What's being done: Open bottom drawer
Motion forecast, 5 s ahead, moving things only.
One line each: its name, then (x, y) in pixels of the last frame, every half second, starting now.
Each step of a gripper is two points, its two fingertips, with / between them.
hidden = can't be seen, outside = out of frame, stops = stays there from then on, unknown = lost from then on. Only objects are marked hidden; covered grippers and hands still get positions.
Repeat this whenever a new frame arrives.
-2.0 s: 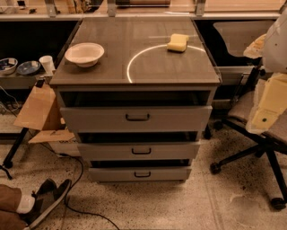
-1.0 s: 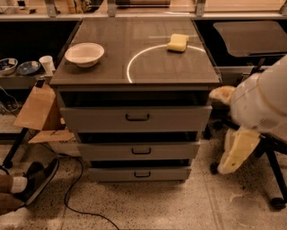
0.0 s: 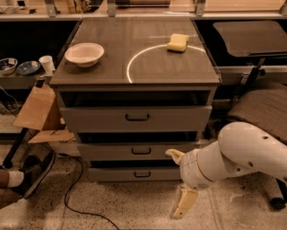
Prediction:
robot gripper with yellow fingers: (166, 152)/(174, 217) (153, 157)/(156, 217) (141, 162)/(139, 217) (129, 166)/(124, 216) (121, 168)/(114, 215) (125, 170)/(115, 212) (130, 172)/(115, 209) (133, 176)/(112, 205) (135, 176)/(108, 197) (136, 176)/(106, 192) (139, 175)/(108, 190)

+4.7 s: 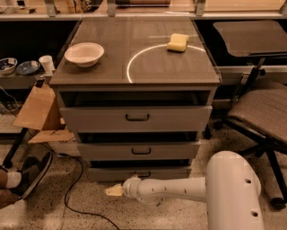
robot gripper with yellow fingers: (136, 176)/(106, 192) (141, 175)/(109, 189) (145, 173)/(112, 184) (147, 170)/(115, 179) (150, 168)/(118, 173) (150, 170)/(117, 173) (151, 172)/(117, 173) (153, 175)/(120, 174) (155, 176)/(122, 175) (157, 176)/(125, 176) (157, 175)/(126, 175)

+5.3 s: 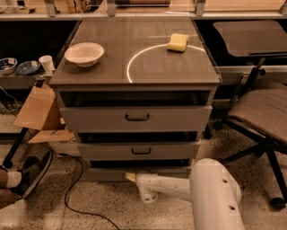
robot gripper with yellow fingers: (157, 175)/(126, 174) (155, 174)/(128, 174) (149, 173)/(133, 174) (149, 174)/(133, 175) (149, 174)/(133, 175) (149, 174)/(133, 175) (149, 176)/(133, 176) (151, 176)/(134, 177) (151, 177)/(133, 177) (151, 178)/(133, 179) (151, 181)/(132, 181)

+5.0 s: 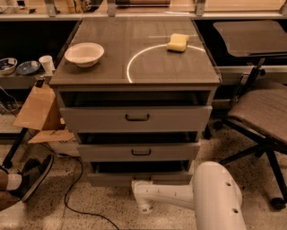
robot gripper with yellow fingers: (151, 181)/(132, 181) (151, 181)/(132, 182) (151, 183)/(132, 183) (152, 185)/(132, 184) (152, 187)/(132, 186) (152, 188)/(133, 187) (152, 188)/(132, 187) (150, 189)/(133, 188) (148, 190)/(133, 188) (147, 190)/(133, 189) (146, 191)/(135, 190)

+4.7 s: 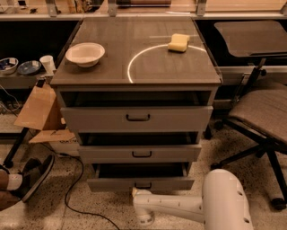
robot gripper with yellow fingers: (146, 190)/(133, 189) (146, 192)/(136, 191) (146, 194)/(138, 194) (146, 194)/(141, 193) (149, 188)/(144, 187) (152, 182)/(147, 182) (152, 178)/(148, 178) (151, 175)/(146, 175) (149, 173)/(145, 172) stops

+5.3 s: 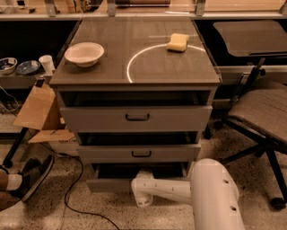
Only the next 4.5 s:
grey bottom drawer: (140, 179) (140, 184) (140, 187) (140, 189) (140, 191) (140, 193) (139, 195) stops
robot gripper with yellow fingers: (147, 173)/(143, 172) (148, 182)/(143, 181) (150, 189)/(145, 188) (152, 193)/(147, 193) (154, 196)/(149, 196) (155, 199)/(151, 198) (156, 199)/(152, 199) (168, 203)/(164, 203) (178, 202)/(173, 202) (179, 201)/(175, 201)

